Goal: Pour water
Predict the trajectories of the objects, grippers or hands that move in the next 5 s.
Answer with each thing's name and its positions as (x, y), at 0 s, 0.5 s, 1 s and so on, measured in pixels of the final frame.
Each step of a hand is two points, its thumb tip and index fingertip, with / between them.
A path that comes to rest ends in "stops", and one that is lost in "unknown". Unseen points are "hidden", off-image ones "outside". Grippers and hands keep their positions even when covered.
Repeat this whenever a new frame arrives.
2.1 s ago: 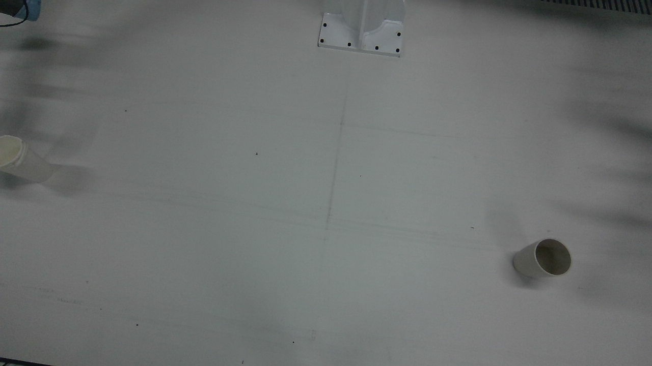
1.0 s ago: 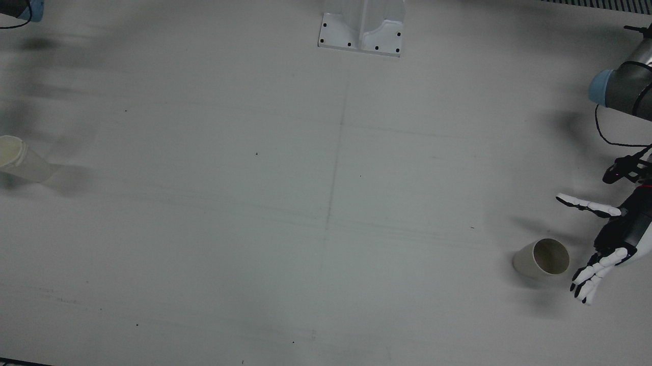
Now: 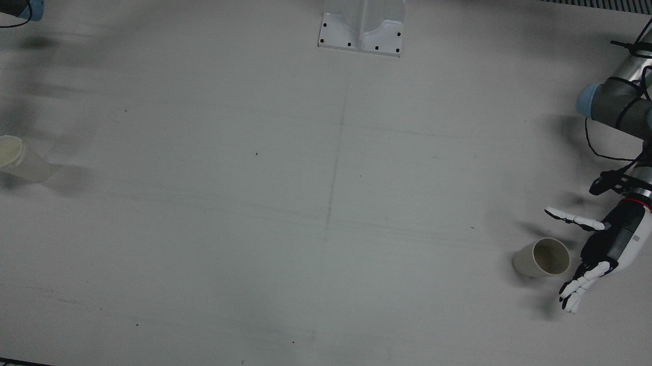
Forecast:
left robot hand: outside outside outside outside outside outside outside (15, 131)/(0, 168) (19, 139)/(1, 176) (25, 148)/(2, 189) (33, 153)/(9, 196)
right robot hand: (546, 209)/(560, 296) (538, 217)/(553, 302) (531, 224)/(545, 308) (525, 226)/(538, 296) (519, 226)/(532, 276) (517, 229)/(530, 269) (519, 234)/(532, 269) (520, 239)/(533, 269) (522, 240)/(534, 269) (524, 240)/(537, 270) (527, 241)/(541, 270)

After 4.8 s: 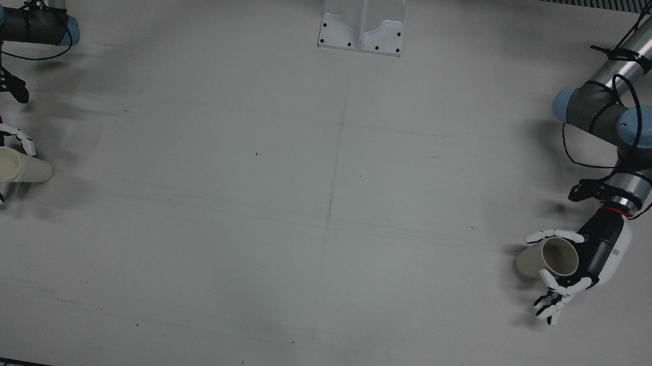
cream paper cup: (18, 166) (20, 162) (17, 156) (8, 149) (2, 145) hidden hidden hidden (185, 101) (133, 96) (81, 91)
grey-beige cup: (547, 258) (548, 258) (549, 258) (548, 258) (539, 254) (470, 230) (407, 207) (362, 186) (327, 169) (327, 165) (327, 162)
left robot hand: (33, 155)/(3, 200) (33, 151)/(18, 190) (32, 148)/(23, 183) (27, 147)/(11, 179) (19, 142)/(1, 167) outside outside outside (165, 76)/(203, 149) (118, 72)/(144, 148) (71, 67)/(84, 147)
right robot hand: (527, 241)/(541, 270) (528, 241)/(542, 270) (529, 241)/(543, 270) (528, 241)/(542, 270) (519, 237)/(532, 267) (451, 212)/(457, 241) (389, 188)/(389, 217) (346, 167)/(342, 196) (312, 149)/(305, 179) (311, 144)/(304, 173) (311, 139)/(304, 168)

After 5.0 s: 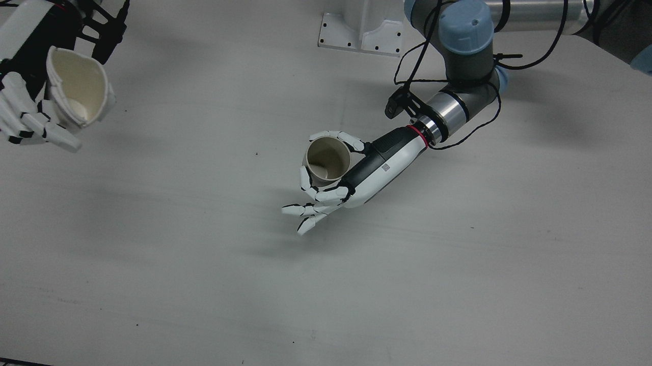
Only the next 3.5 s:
grey-beige cup: (327, 162) (411, 197) (495, 232) (529, 246) (543, 252) (557, 258) (563, 260) (566, 260)
right robot hand: (311, 138)/(304, 168) (392, 174)/(394, 206) (473, 210)/(484, 244) (506, 225)/(521, 259) (521, 232)/(535, 263) (535, 239)/(549, 268) (543, 236)/(558, 286) (550, 229)/(564, 310)

